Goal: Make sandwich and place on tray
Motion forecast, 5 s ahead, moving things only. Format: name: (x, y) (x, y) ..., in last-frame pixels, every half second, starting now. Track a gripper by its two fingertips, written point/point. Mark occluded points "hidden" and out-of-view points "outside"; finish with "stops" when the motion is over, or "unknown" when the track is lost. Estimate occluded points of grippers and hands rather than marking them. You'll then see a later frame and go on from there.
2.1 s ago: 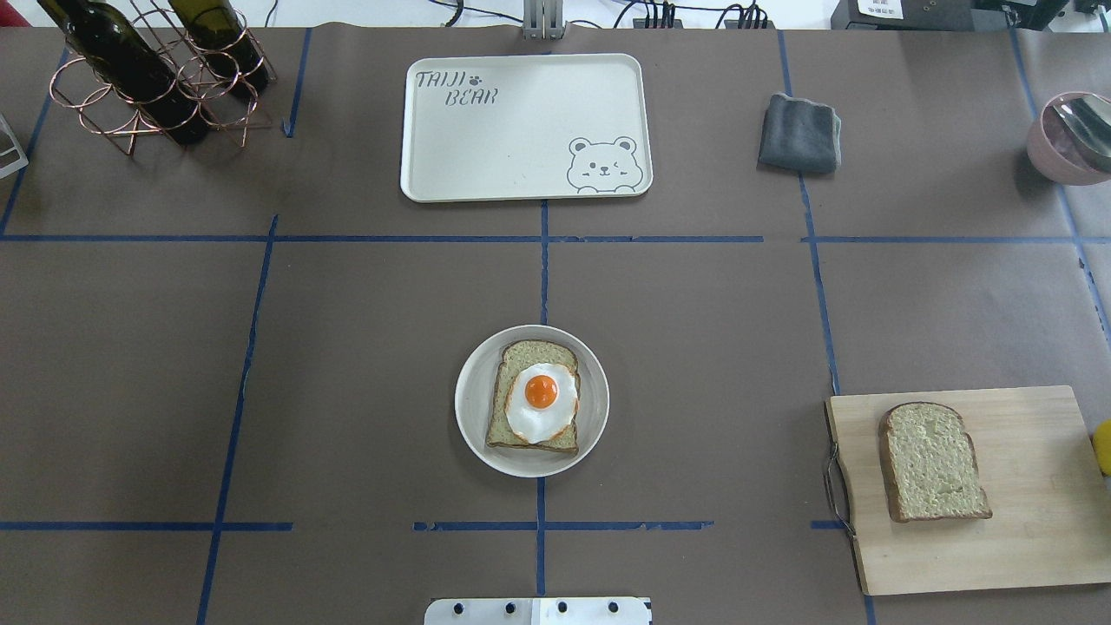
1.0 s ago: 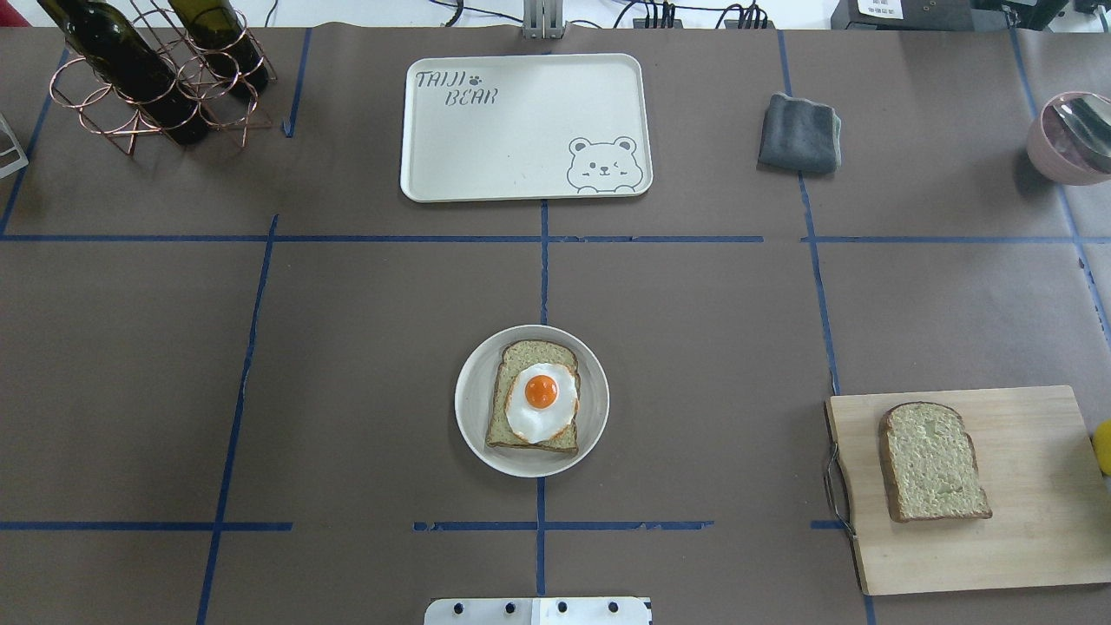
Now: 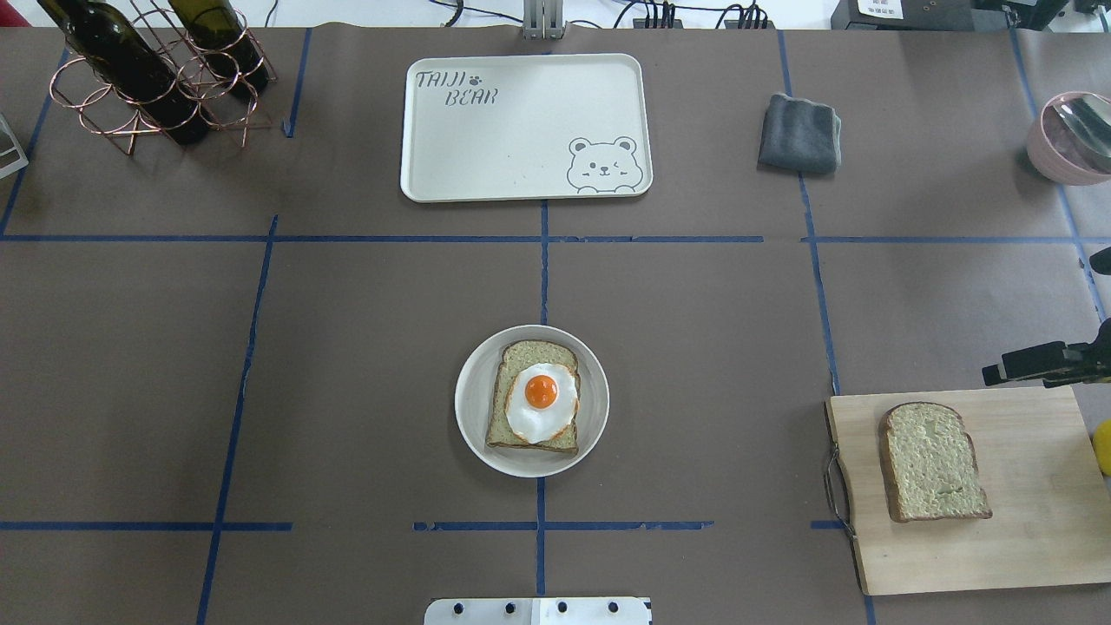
plain bread slice: (934, 462) (934, 462) (934, 462) (931, 462) (925, 464) (899, 454) (828, 426) (660, 391) (550, 400) (527, 398) (530, 390)
robot's right gripper: (990, 378)/(1046, 380) (957, 428)/(1012, 429) (951, 448)/(1001, 447) (949, 455)/(981, 455) (958, 456)/(962, 456) (956, 456)/(959, 456) (874, 422)/(876, 422) (698, 382)/(701, 383) (576, 396)/(579, 396) (569, 399)/(572, 400) (566, 385)/(570, 386)

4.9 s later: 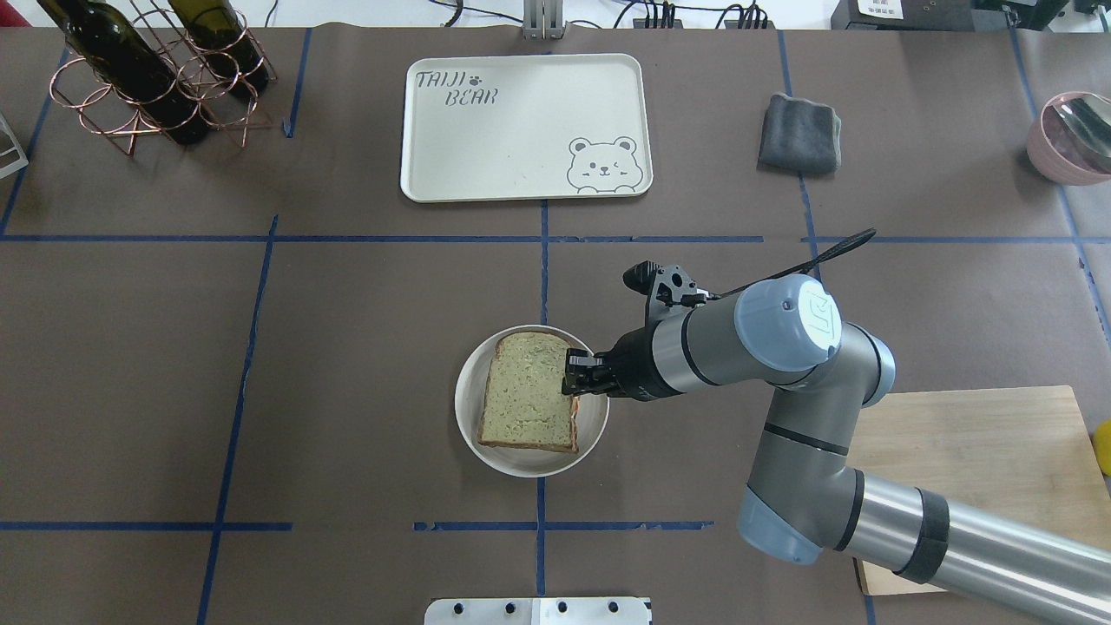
plain bread slice: (530, 391) (531, 387) (531, 387) (531, 387) (531, 387) (531, 387) (531, 387) (531, 387) (531, 387) (531, 387) (541, 362)
round white plate: (531, 401) (531, 401) (531, 401) (531, 401) (531, 401) (531, 401) (531, 401) (531, 401) (531, 401) (531, 401) (542, 378)
bread slice with egg: (535, 398) (535, 398) (535, 398) (535, 398) (535, 398) (535, 398) (535, 398) (535, 398) (535, 398) (535, 398) (546, 376)
robot's left gripper: outside outside outside outside/(53, 225) (262, 307)/(319, 299) (387, 381)/(435, 374) (423, 413)/(462, 408) (436, 415)/(469, 411) (449, 410)/(475, 407) (458, 409)/(468, 408) (468, 403)/(470, 403)
robot's right gripper: (567, 388)/(571, 389) (569, 383)/(572, 384) (562, 381)/(581, 386) (581, 338)/(638, 358) (723, 276)/(779, 304) (846, 272)/(904, 290) (868, 280)/(926, 295) (867, 281)/(926, 296) (866, 281)/(925, 296) (869, 282)/(927, 297) (873, 288)/(932, 303)

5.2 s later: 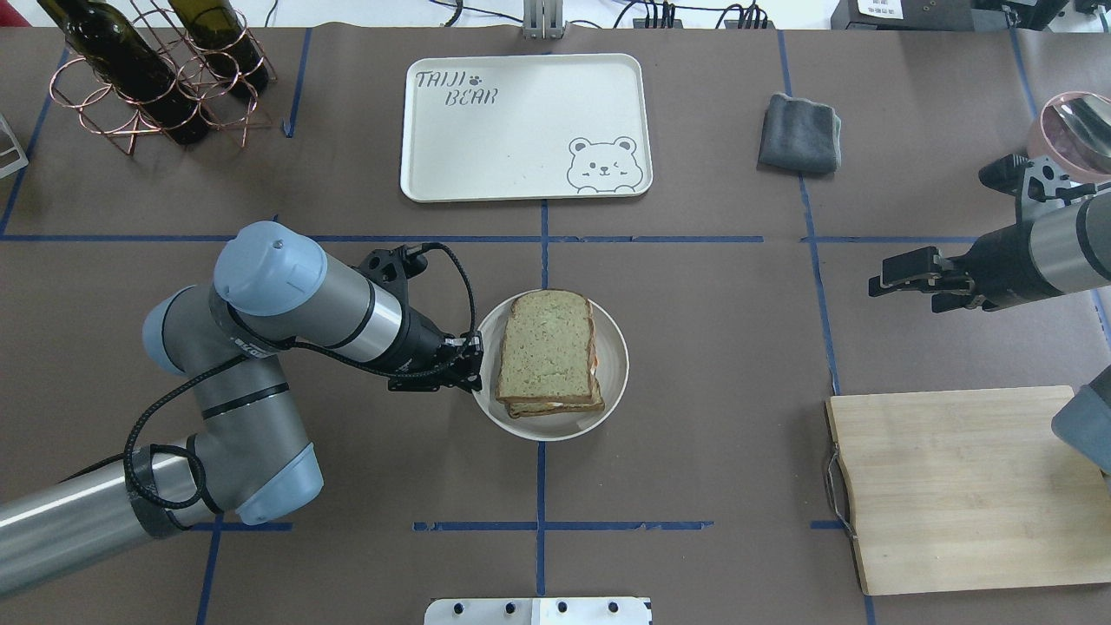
plain bread slice: (547, 347) (540, 252) (531, 159) (520, 121) stops
round white plate: (549, 365) (549, 270) (547, 179) (535, 137) stops
bread slice with egg: (552, 363) (552, 270) (551, 179) (540, 139) stops
fried egg: (561, 361) (559, 266) (556, 173) (542, 133) stops
robot's left gripper: (475, 386)/(478, 385) (477, 322)/(479, 320) (503, 233)/(505, 230) (503, 193)/(504, 191) (502, 187)/(503, 184) (504, 182)/(505, 180) (500, 187)/(504, 176) (460, 220)/(486, 176) (329, 274)/(385, 245) (97, 232)/(159, 243) outside
robot's right gripper: (873, 289)/(932, 303) (874, 289)/(933, 304) (876, 290)/(935, 305) (876, 291)/(935, 305) (879, 293)/(938, 308) (881, 295)/(940, 309) (882, 294)/(941, 309) (889, 292)/(948, 307) (977, 291)/(1039, 303) outside outside

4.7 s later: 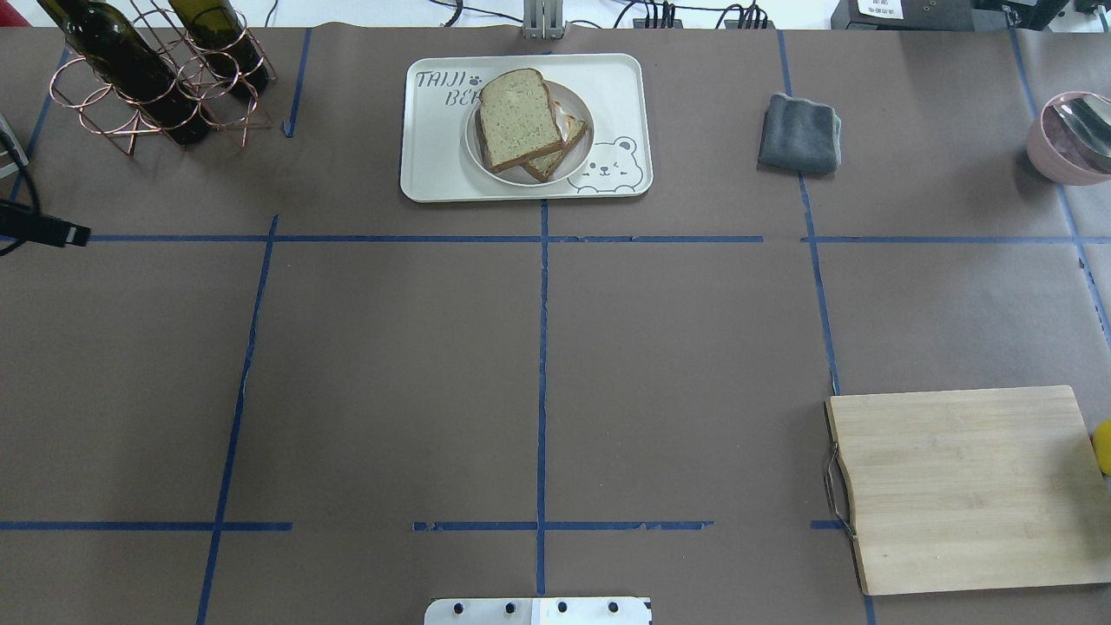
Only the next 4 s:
robot's left gripper: (20, 217)/(83, 238) outside outside outside outside outside outside outside outside

